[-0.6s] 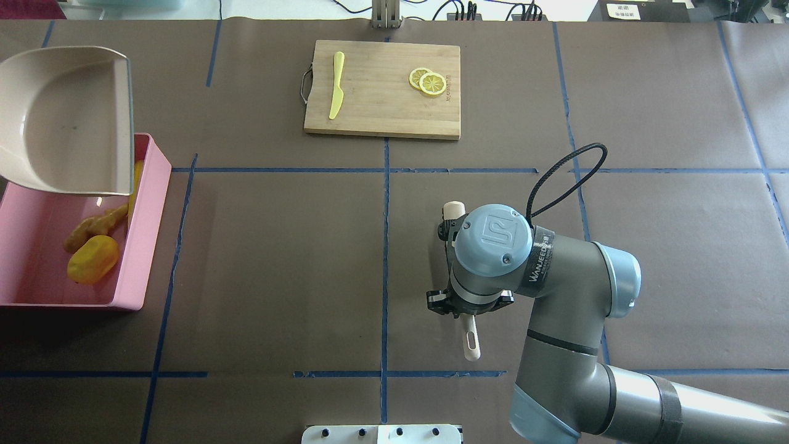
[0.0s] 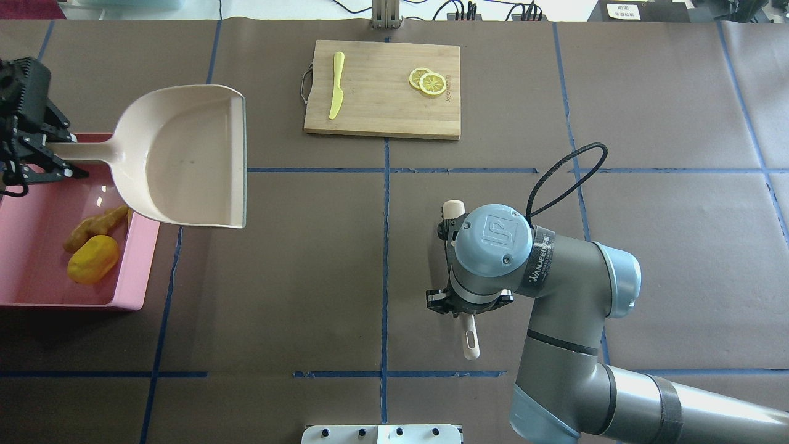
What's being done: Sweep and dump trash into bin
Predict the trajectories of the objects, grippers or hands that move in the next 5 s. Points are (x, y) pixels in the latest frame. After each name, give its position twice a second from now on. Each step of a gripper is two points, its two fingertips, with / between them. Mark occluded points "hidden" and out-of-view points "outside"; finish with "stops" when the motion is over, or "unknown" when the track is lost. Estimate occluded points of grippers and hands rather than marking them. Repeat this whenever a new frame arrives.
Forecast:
beige dustpan: (166, 155) (223, 185) (279, 215) (309, 235) (316, 245) (323, 254) stops
beige hand brush with black bristles: (457, 265) (456, 265) (455, 265) (454, 266) (453, 267) (453, 268) (454, 268) (457, 261) (488, 237) (539, 202) (647, 197)
robot's left gripper: (89, 160)/(86, 178) (171, 202)/(167, 219) (224, 219)/(222, 235) (250, 236)/(249, 252) (258, 251)/(256, 266) (260, 240)/(258, 271) (255, 206)/(252, 256) (183, 154)/(189, 201) (57, 119)/(82, 161) outside outside
robot's right gripper: (455, 313)/(468, 312) (453, 313)/(466, 312) (453, 313)/(466, 312) (452, 313)/(465, 312) (451, 314)/(464, 313) (450, 316)/(464, 315) (452, 316)/(465, 315) (455, 311)/(468, 310) (474, 284)/(488, 282) (540, 250)/(553, 247) (652, 243)/(665, 239)

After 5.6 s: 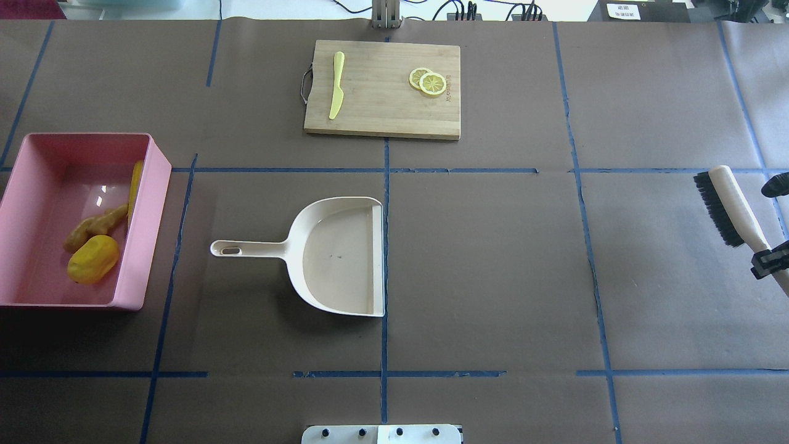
beige hand brush with black bristles: (741, 223) (747, 233) (747, 233) (740, 232) (731, 235) stops
robot's right gripper: (752, 275)/(765, 271) (766, 287)/(778, 283) (758, 283)/(770, 280) (732, 278)/(762, 275) (731, 270)/(774, 266) (780, 255)/outside outside outside outside outside outside

